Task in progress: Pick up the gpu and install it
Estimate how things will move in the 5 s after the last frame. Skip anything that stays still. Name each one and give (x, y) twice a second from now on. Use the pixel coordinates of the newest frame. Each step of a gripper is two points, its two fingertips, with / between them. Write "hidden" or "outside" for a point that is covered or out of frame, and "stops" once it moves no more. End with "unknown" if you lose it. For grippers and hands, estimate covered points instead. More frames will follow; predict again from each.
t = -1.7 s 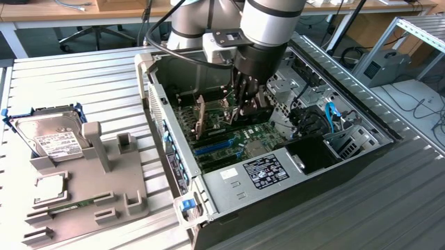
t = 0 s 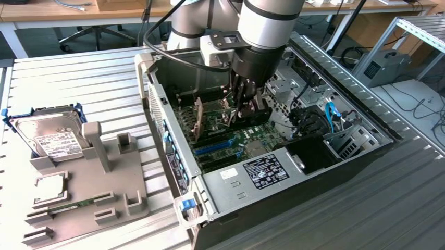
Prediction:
graphics card: (234, 119) (233, 120) (232, 121) (231, 123) (230, 124) (229, 124) (228, 123) (228, 123) (227, 123) (224, 124) (222, 126)
gripper: (236, 113)/(239, 120) (236, 114)/(238, 121) (235, 116)/(238, 123) (234, 118)/(237, 124) (234, 119)/(236, 125) (233, 119)/(236, 125) (231, 118)/(234, 124) (230, 118)/(234, 124) (230, 119)/(233, 124) (226, 120)/(230, 126) (224, 122)/(227, 128)

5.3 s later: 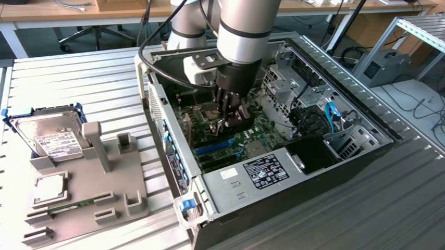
graphics card: (220, 127) (218, 130) (216, 131) (215, 132) (214, 134) (214, 135) stops
gripper: (222, 124)/(226, 130) (219, 127)/(222, 133) (216, 128)/(219, 134) (215, 130)/(218, 135) (214, 131)/(217, 137) (214, 132)/(217, 138) (213, 133)/(216, 138) (214, 134)/(217, 139) stops

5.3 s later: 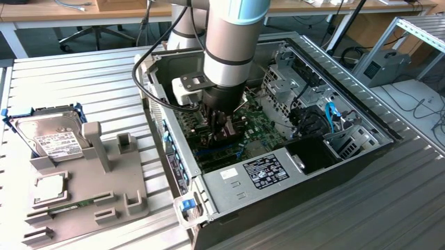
gripper: (213, 137)/(216, 143) (213, 137)/(216, 143) (212, 135)/(217, 145) (213, 130)/(218, 140) (213, 123)/(218, 133) (218, 125)/(220, 129) (225, 125)/(225, 125) (227, 124)/(227, 125) (227, 124)/(228, 124) (224, 125)/(224, 126) (215, 129)/(216, 129)

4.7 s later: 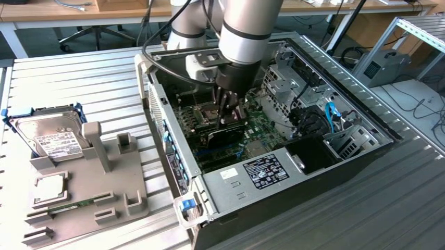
gripper: (220, 127)/(220, 127) (213, 130)/(213, 130) (206, 133)/(206, 133) (204, 135)/(204, 135) (204, 136)/(204, 136) (205, 137)/(205, 138) (205, 138)/(205, 138) (206, 139)/(206, 139) (207, 136)/(207, 136) (208, 131)/(208, 131) (215, 129)/(215, 129)

